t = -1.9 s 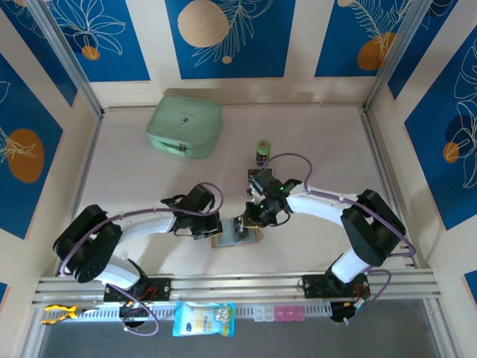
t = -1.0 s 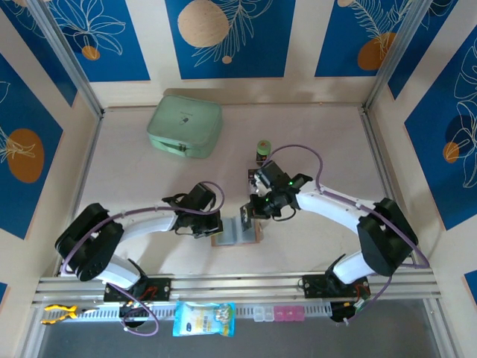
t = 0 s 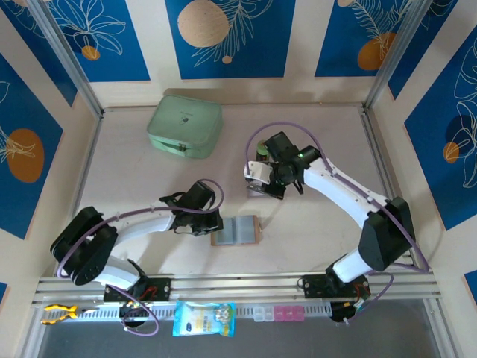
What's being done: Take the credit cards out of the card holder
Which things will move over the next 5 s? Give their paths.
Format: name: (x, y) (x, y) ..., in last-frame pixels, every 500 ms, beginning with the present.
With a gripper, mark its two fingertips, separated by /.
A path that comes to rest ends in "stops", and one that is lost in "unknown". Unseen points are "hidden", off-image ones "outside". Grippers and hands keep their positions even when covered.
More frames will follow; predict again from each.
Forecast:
black credit card: (260, 188) (260, 182) (261, 175) (262, 177) (262, 177) hidden hidden (262, 177) stops
robot's left gripper: (220, 223)/(221, 223) (216, 222)/(218, 221) (214, 220)/(215, 220) (213, 220)/(214, 220) (213, 221)/(214, 221) (212, 223)/(213, 223) (210, 229)/(211, 229) stops
robot's right gripper: (271, 183)/(271, 182) (273, 162)/(273, 162) (275, 166)/(275, 166) (275, 165)/(276, 161) (268, 170)/(269, 168) (254, 187)/(256, 186) (241, 205)/(242, 205) (235, 215)/(237, 215) (227, 220)/(234, 222) (226, 224)/(234, 226) (231, 223)/(238, 224)

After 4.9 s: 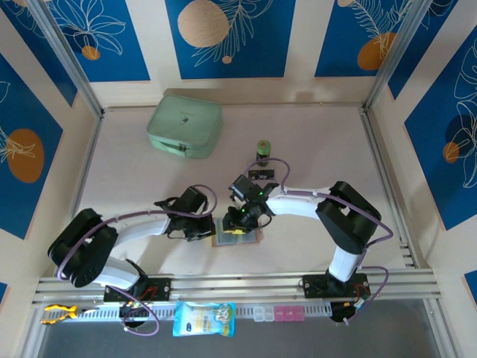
robot's left gripper: (212, 229)/(213, 229) (212, 229)/(213, 229) (211, 224)/(212, 223) (217, 221)/(222, 219) (219, 222)/(224, 220) (221, 223)/(225, 222) (224, 223)/(227, 221) (230, 219)/(234, 217) (240, 218)/(248, 215) (239, 218)/(249, 214) (240, 216)/(251, 212)
robot's right gripper: (229, 224)/(237, 225) (235, 224)/(240, 225) (237, 225)/(241, 225) (238, 225)/(241, 225) (238, 225)/(241, 226) (238, 225)/(241, 226) (237, 220)/(242, 221) (248, 212)/(254, 214) (257, 208)/(263, 211) stops

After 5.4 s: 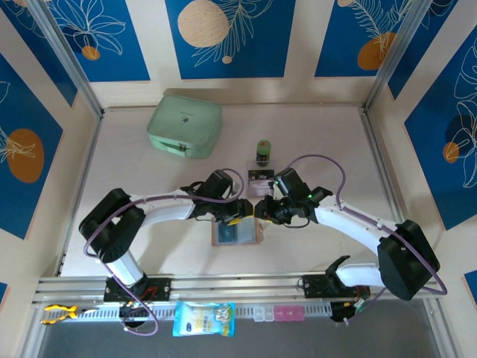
robot's left gripper: (242, 216)/(253, 211) (241, 216)/(252, 212) (224, 215)/(232, 211) (217, 220)/(221, 218) (217, 222)/(218, 222) (218, 225)/(219, 225) (218, 225)/(219, 225) (218, 225)/(219, 225) (218, 225)/(218, 224) (222, 225)/(223, 225) (222, 227)/(222, 227)
robot's right gripper: (259, 209)/(266, 211) (258, 210)/(264, 212) (242, 217)/(245, 218) (243, 224)/(245, 225) (242, 222)/(244, 223) (235, 221)/(239, 222) (234, 223)/(238, 224) (237, 222)/(241, 223) (237, 223)/(242, 224) (237, 224)/(242, 225) (239, 217)/(244, 218)

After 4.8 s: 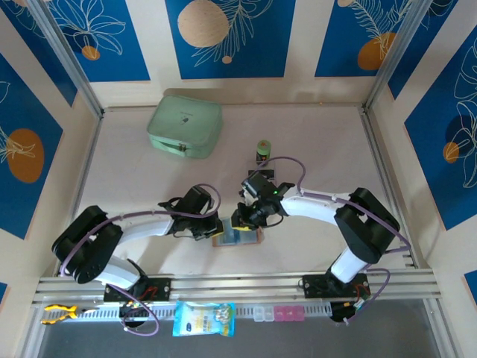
blue credit card: (231, 231) (231, 231) (231, 231) (231, 231) (231, 231) (235, 229) (242, 216) (251, 200) (261, 172) (264, 163) (262, 159)
robot's right gripper: (237, 220)/(242, 221) (240, 216)/(245, 218) (240, 219)/(245, 220) (240, 223)/(244, 223) (239, 224)/(240, 225) (244, 220)/(245, 220) (253, 212)/(253, 212) (262, 193)/(262, 193) (272, 165)/(272, 165) (275, 158)/(275, 158) (274, 153)/(274, 153)

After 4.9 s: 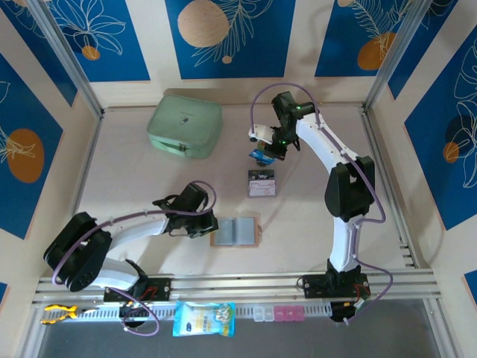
blue credit card: (262, 157) (263, 163) (262, 166) (260, 168) hidden hidden (260, 168) stops
robot's right gripper: (274, 152)/(274, 152) (274, 158)/(275, 158) (275, 156)/(276, 151) (268, 159)/(268, 159) (249, 184)/(249, 184) (238, 207)/(239, 207) (231, 219)/(237, 220) (229, 223)/(234, 224) (230, 225)/(236, 226) (233, 226)/(239, 227) (236, 227)/(242, 228)

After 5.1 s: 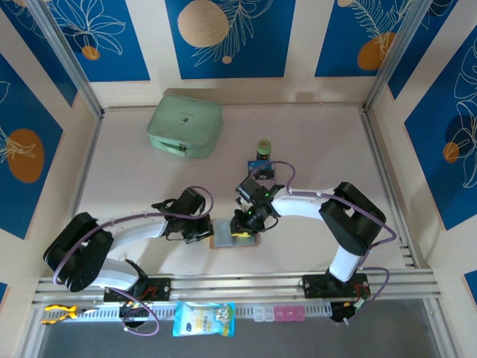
robot's left gripper: (211, 229)/(211, 229) (210, 227)/(211, 227) (213, 227)/(213, 227) (213, 228)/(213, 228) (213, 228)/(213, 228) (211, 228)/(211, 228) (219, 223)/(222, 221) (221, 225)/(227, 222) (223, 225)/(227, 224) (225, 223)/(228, 222) (235, 218)/(240, 216)
robot's right gripper: (237, 227)/(242, 228) (240, 227)/(242, 228) (238, 224)/(242, 225) (228, 225)/(232, 226) (234, 226)/(237, 227) (237, 227)/(241, 228) (237, 227)/(240, 228) (238, 225)/(241, 227) (238, 225)/(240, 227) (240, 218)/(243, 219) (253, 209)/(257, 210)

